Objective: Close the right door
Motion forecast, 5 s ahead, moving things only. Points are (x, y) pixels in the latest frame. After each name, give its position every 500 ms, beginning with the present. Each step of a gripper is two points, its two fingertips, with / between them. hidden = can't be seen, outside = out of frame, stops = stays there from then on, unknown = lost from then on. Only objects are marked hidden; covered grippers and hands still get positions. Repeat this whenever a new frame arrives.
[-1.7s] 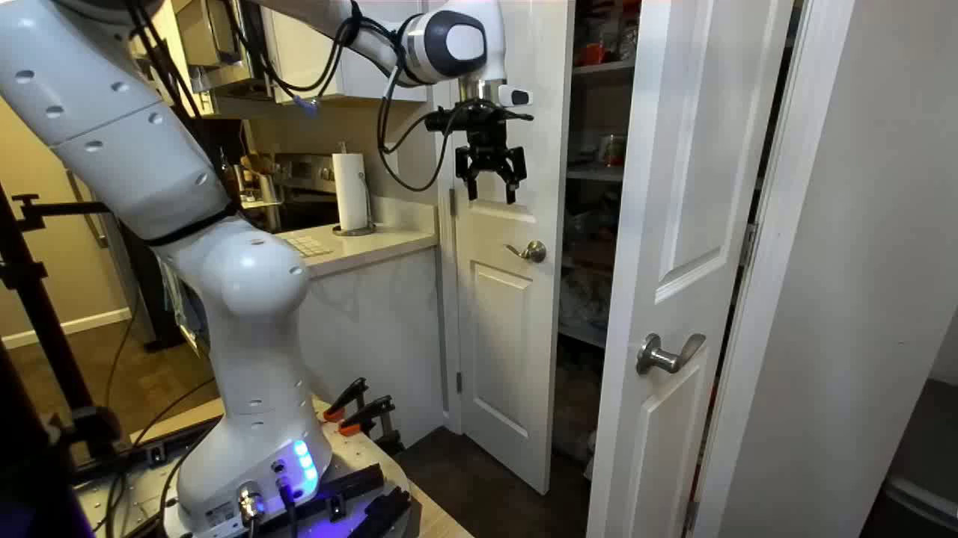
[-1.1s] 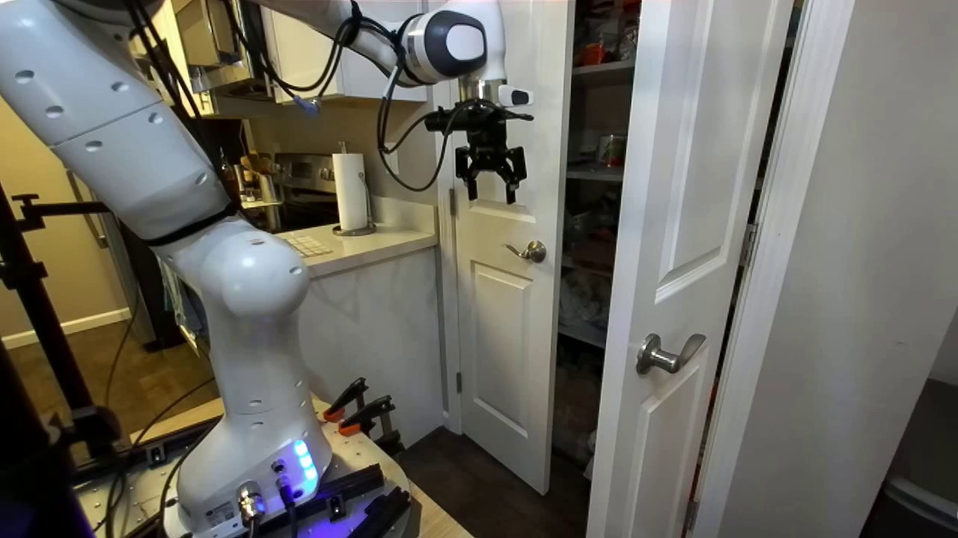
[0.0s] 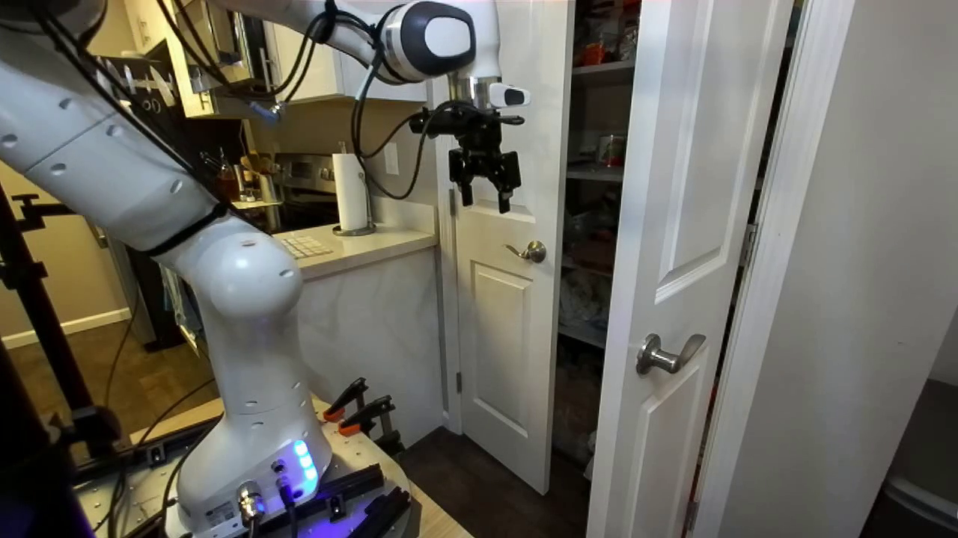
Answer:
white panel door with lever handle: (683, 251) (683, 251) (683, 251) (683, 251) (683, 251) (683, 251) (683, 251) (682, 251) (677, 251) (671, 251) (652, 251)
gripper: (503, 213)/(470, 207) (515, 202)/(489, 191) (536, 181)/(522, 169) (548, 148)/(554, 134) (571, 128)/(588, 119) (571, 128)/(588, 118) (618, 69)/(626, 60) (690, 8)/(679, 4) (696, 22)/(678, 9) (672, 37)/(653, 19) (614, 51)/(591, 34)

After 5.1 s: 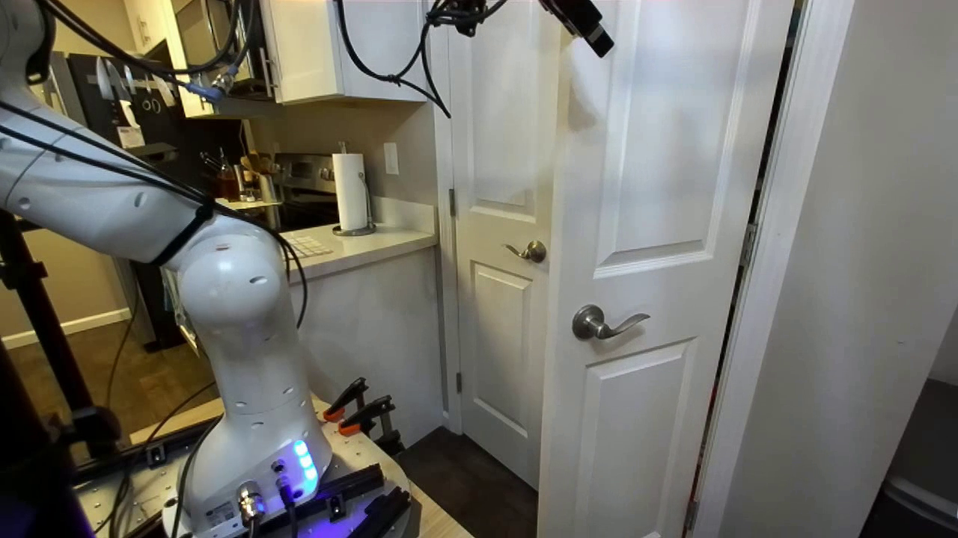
gripper: (606, 52)/(583, 35) (573, 59)/(547, 43) (565, 69)/(534, 60) (561, 89)/(528, 85) (553, 91)/(519, 90) (538, 100)/(505, 97) (520, 100)/(487, 99) (520, 100)/(487, 99) (540, 92)/(506, 94) (548, 84)/(514, 88) (554, 84)/(521, 90)

